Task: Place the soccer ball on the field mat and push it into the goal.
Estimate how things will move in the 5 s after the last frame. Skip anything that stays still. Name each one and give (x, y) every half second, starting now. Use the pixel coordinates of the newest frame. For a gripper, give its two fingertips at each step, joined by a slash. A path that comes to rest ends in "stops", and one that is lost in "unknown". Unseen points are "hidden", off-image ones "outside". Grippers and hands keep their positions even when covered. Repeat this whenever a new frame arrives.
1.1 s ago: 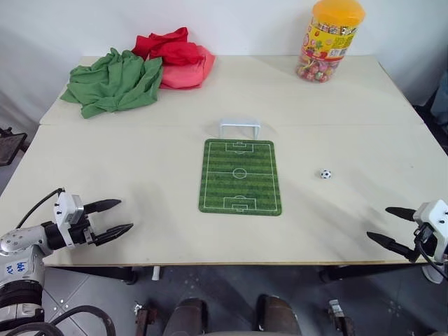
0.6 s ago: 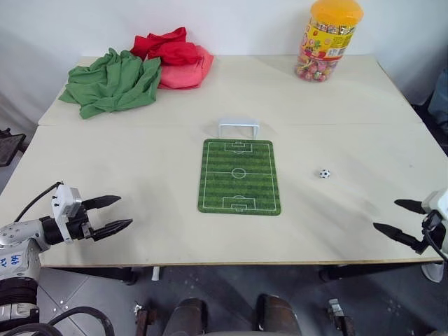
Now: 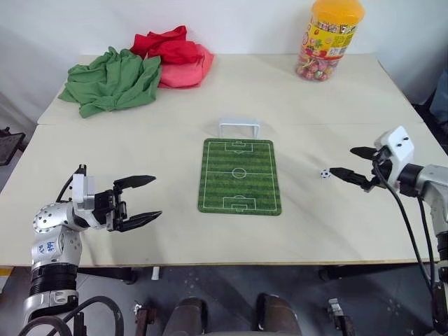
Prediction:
small black-and-white soccer ball: (326, 174) (321, 171) (292, 181) (257, 192) (229, 202) (230, 205) (231, 203) (232, 202) (232, 202) (232, 202) (231, 191)
left gripper: (156, 178)/(162, 211) (159, 185)/(165, 219) (158, 189)/(164, 223) (157, 196)/(162, 229) (156, 202)/(161, 235) (155, 205)/(160, 239) (154, 203)/(160, 237) (154, 201)/(161, 235) (156, 196)/(162, 230) (154, 197)/(159, 230) (150, 209)/(154, 242)
right gripper: (350, 150)/(329, 170) (323, 164)/(306, 181) (291, 175)/(281, 189) (254, 187)/(250, 200) (224, 197)/(225, 209) (225, 201)/(227, 212) (224, 198)/(226, 215) (223, 186)/(226, 211) (229, 187)/(230, 204) (234, 208)/(234, 211) (223, 193)/(223, 196)

